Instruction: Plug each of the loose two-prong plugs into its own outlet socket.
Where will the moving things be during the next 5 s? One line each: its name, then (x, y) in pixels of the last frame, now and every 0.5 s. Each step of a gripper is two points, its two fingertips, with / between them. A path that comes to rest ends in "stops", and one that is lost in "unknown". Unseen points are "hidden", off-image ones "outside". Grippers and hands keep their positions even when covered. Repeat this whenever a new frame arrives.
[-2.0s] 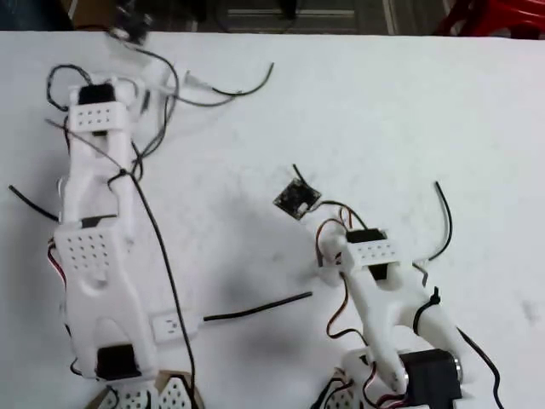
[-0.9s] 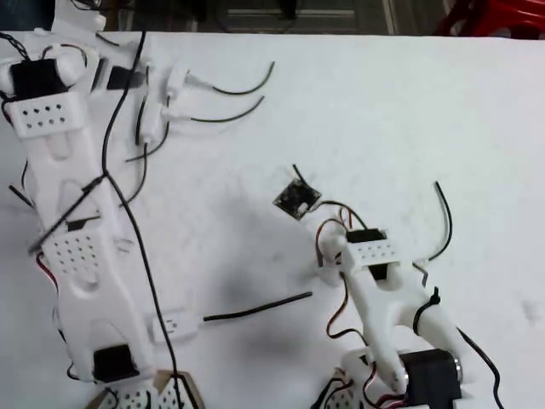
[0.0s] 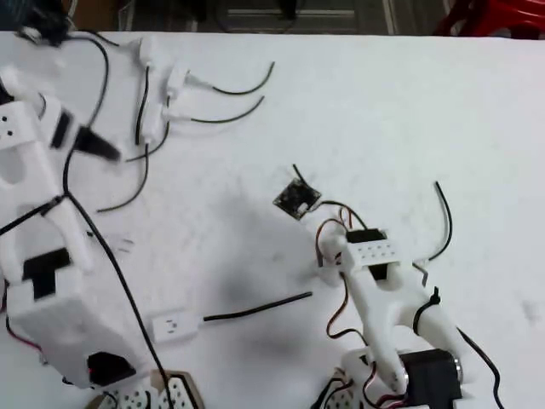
white outlet socket with straight black cord: (176, 325) (176, 325) (176, 325) (176, 325) (176, 298) (186, 216) (183, 164) (160, 174) (148, 167) (154, 180) (178, 197)
left gripper: (89, 128)/(120, 157) (118, 185)/(144, 222) (146, 243)/(168, 287) (175, 300)/(192, 353) (175, 288)/(186, 315) (179, 207)/(188, 228) (173, 156)/(185, 176) (151, 164)/(163, 185) (134, 153)/(149, 171) (129, 154)/(151, 174) (148, 167)/(174, 193)

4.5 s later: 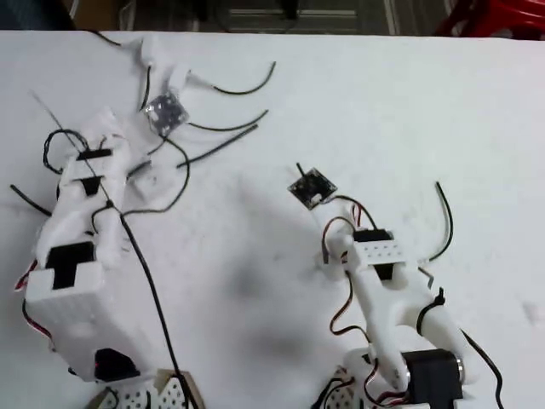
white outlet socket with straight black cord: (154, 180) (178, 197) (201, 215) (206, 218) stops
white two-prong plug with black cord: (112, 243) (112, 243) (112, 243) (112, 243) (112, 243) (101, 218) hidden hidden (200, 170) (176, 153) (216, 151)
left gripper: (129, 154)/(151, 174) (148, 167)/(174, 193) (168, 181)/(198, 212) (112, 203)/(131, 236) (102, 226)/(118, 255) (95, 211)/(105, 229) (124, 196)/(132, 211) (163, 183)/(171, 198) (191, 171)/(208, 176) (169, 157)/(186, 159) (203, 156)/(221, 160)
right gripper: (356, 267)/(378, 255) (356, 267)/(378, 255) (356, 267)/(378, 255) (356, 267)/(378, 255) (356, 267)/(378, 255) (356, 267)/(378, 255) (356, 267)/(378, 255) (356, 267)/(378, 255) (356, 267)/(378, 255) (356, 267)/(378, 255) (356, 227)/(374, 215)

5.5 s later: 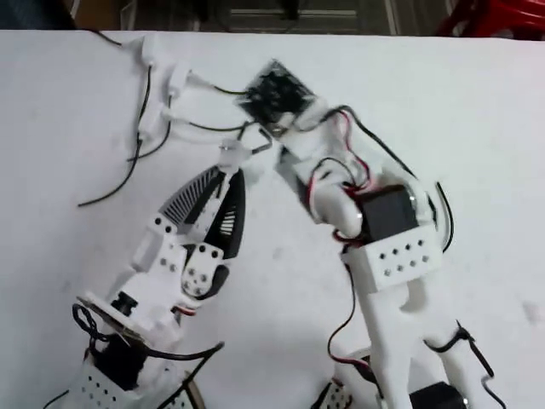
white two-prong plug with black cord: (232, 158) (224, 158) (228, 238) stops
left gripper: (218, 165)/(240, 169) (211, 165)/(233, 168) (219, 163)/(227, 165) (210, 163)/(216, 165) (218, 174)/(230, 177) (213, 206)/(235, 215) (210, 220)/(241, 229) (207, 222)/(240, 232) (206, 222)/(238, 233) (208, 223)/(239, 233) (213, 225)/(242, 233)
right gripper: (301, 166)/(315, 154) (281, 157)/(293, 147) (310, 143)/(320, 135) (332, 152)/(342, 143) (370, 183)/(380, 176) (367, 198)/(376, 192) (365, 203)/(375, 196) (365, 203)/(375, 196) (364, 209)/(374, 202) stops

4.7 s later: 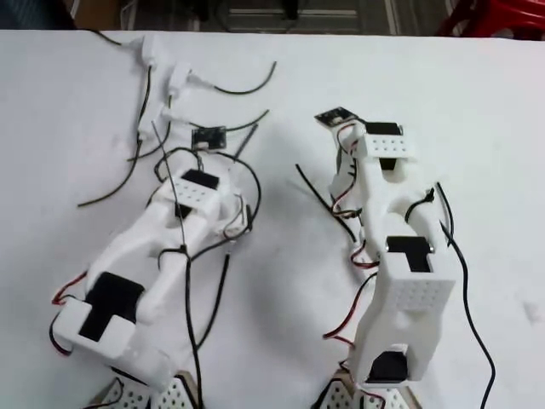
white two-prong plug with black cord: (228, 238) (230, 237) (233, 236) (238, 236) (261, 228) (275, 202) (271, 190) (267, 177) (265, 195) stops
left gripper: (209, 224)/(240, 233) (215, 226)/(244, 233) (223, 229)/(245, 235) (229, 229)/(249, 235) (254, 221)/(272, 229) (267, 195)/(286, 203) (262, 182)/(286, 190) (257, 170)/(286, 176) (257, 181)/(287, 197) stops
right gripper: (364, 213)/(373, 206) (364, 213)/(373, 206) (364, 213)/(373, 206) (368, 212)/(377, 206) (383, 210)/(392, 203) (382, 208)/(392, 201) (381, 201)/(391, 194) (381, 193)/(390, 187) (369, 160)/(378, 153) (249, 187)/(257, 181) (242, 192)/(252, 186)

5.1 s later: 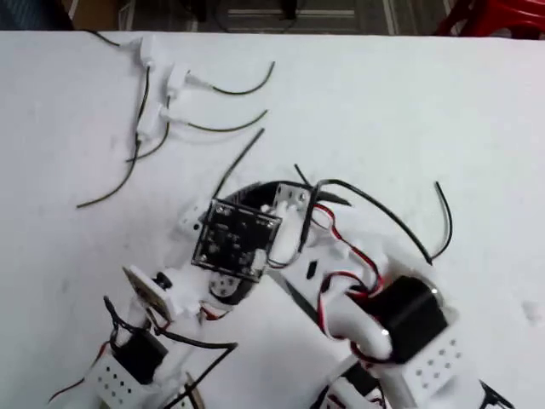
white two-prong plug with black cord: (267, 195) (267, 195) hidden (229, 172) (194, 170) (172, 188) (148, 214) (145, 208) hidden (223, 178) (251, 186)
left gripper: (260, 182)/(287, 199) (259, 184)/(286, 199) (255, 187)/(282, 199) (219, 168)/(240, 174) (185, 165)/(205, 166) (163, 181)/(183, 187) (146, 204)/(169, 222) (152, 194)/(173, 207) (193, 183)/(216, 190) (213, 168)/(237, 178) (239, 175)/(266, 191)
right gripper: (241, 193)/(251, 187) (296, 158)/(303, 150) (291, 158)/(298, 151) (340, 180)/(348, 172) (359, 233)/(368, 225) (361, 277)/(376, 267) (361, 279)/(376, 268) (361, 279)/(376, 268) (361, 279)/(376, 268) (365, 257)/(379, 247) (380, 172)/(390, 164)

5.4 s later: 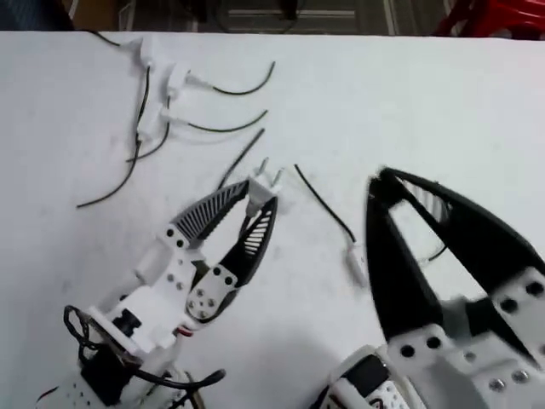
white two-prong plug with black cord: (261, 190) hidden hidden (260, 188) (257, 178) (253, 169) (248, 163) (242, 159) (236, 159) hidden (173, 204)
left gripper: (250, 180)/(277, 197) (250, 180)/(277, 197) (250, 180)/(277, 197) (249, 179)/(275, 195) (245, 175)/(267, 189) (241, 172)/(259, 182) (235, 167)/(252, 175) (228, 161)/(245, 166) (223, 157)/(241, 163) (178, 177)/(196, 189) (172, 195)/(187, 212)
right gripper: (372, 177)/(383, 169) (270, 148)/(279, 140) (222, 120)/(229, 112) (246, 97)/(253, 90) (266, 78)/(273, 72) (285, 60)/(293, 53) (334, 84)/(343, 79) (403, 138)/(412, 133) (459, 195)/(469, 191) (422, 262)/(434, 258) (405, 273)/(417, 265)

